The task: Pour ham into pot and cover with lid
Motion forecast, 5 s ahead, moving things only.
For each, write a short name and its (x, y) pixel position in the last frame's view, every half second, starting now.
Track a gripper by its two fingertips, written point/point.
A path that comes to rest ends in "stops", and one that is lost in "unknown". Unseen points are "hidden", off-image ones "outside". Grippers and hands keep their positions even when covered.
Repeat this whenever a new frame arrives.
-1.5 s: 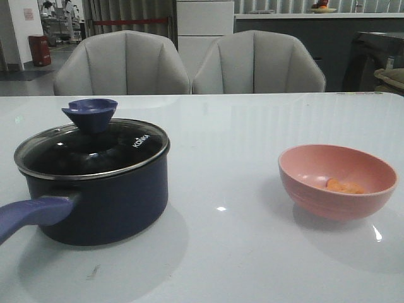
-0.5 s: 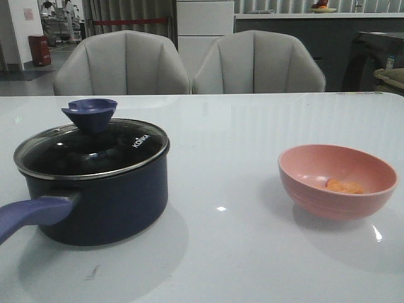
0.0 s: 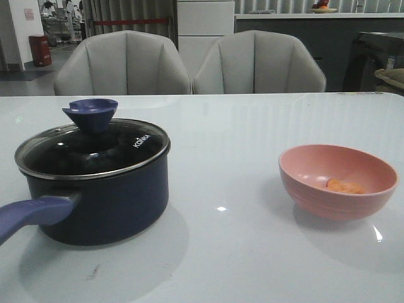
robot's left gripper: outside outside outside outside outside outside/(54, 14) (76, 80)/(134, 76) (93, 108)/(148, 103) (97, 114)/(147, 109) (99, 119)/(139, 115) (101, 117)/(136, 114)

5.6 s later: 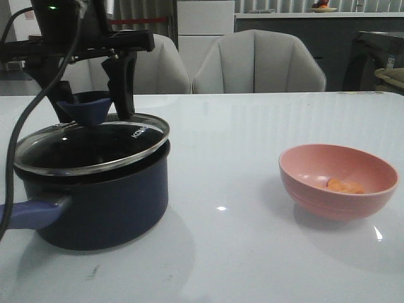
glass lid with blue knob: (90, 140) (59, 96) hidden hidden (3, 191) stops
robot's left gripper: (95, 106)/(131, 101) (52, 63)/(88, 57) outside outside outside outside outside stops

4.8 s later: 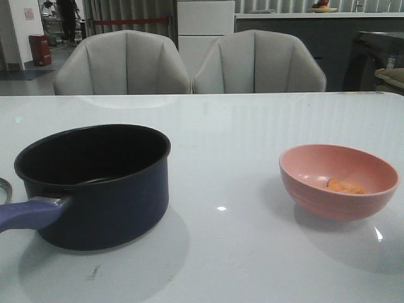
pink bowl: (338, 181) (338, 181) (318, 145) (298, 108) (279, 72) (135, 32) (81, 41) (73, 72) (84, 57) (106, 39) (176, 61)
orange ham slices: (345, 188) (345, 188) (322, 154) (299, 120) (276, 86) (139, 67) (92, 81) (92, 137) (104, 115) hidden hidden
robot's right gripper: outside outside (381, 159)/outside (373, 171)/(388, 172) (317, 63)/(329, 62) (168, 16)/(180, 12) (111, 4)/outside (102, 41)/(112, 30) (104, 19)/(111, 6) (139, 13)/(151, 7) (201, 46)/(213, 44)

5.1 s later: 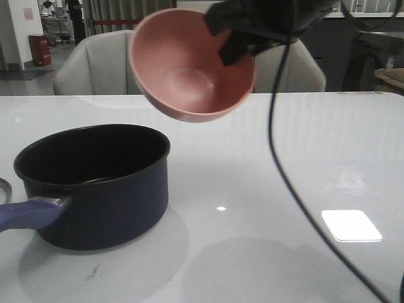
pink bowl: (192, 66) (349, 120) (355, 183) (354, 183) stops
robot's right gripper: (233, 57)/(244, 55) (392, 114)/outside (401, 180)/outside (386, 177)/outside outside outside outside stops

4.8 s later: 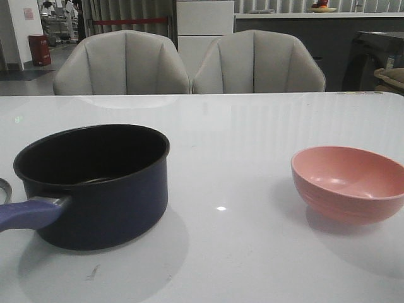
glass lid with blue knob: (3, 191) (3, 191) (3, 191) (3, 191) (3, 191) (3, 191) (2, 193) (2, 160) (7, 108) (55, 108) (81, 126)
robot's left gripper: outside outside outside outside outside outside outside outside outside (63, 73)/(93, 73) (82, 83)/(111, 84)

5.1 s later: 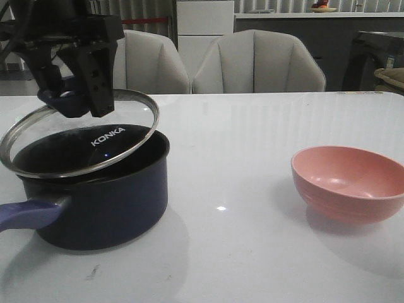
glass lid with blue knob: (79, 130) (80, 148) (87, 146) (93, 144) stops
robot's left gripper: (79, 92)/(108, 94) (85, 111)/(114, 113) (93, 110)/(123, 111) (97, 110)/(128, 111) (88, 118)/(123, 122) (70, 98)/(114, 103) outside outside stops

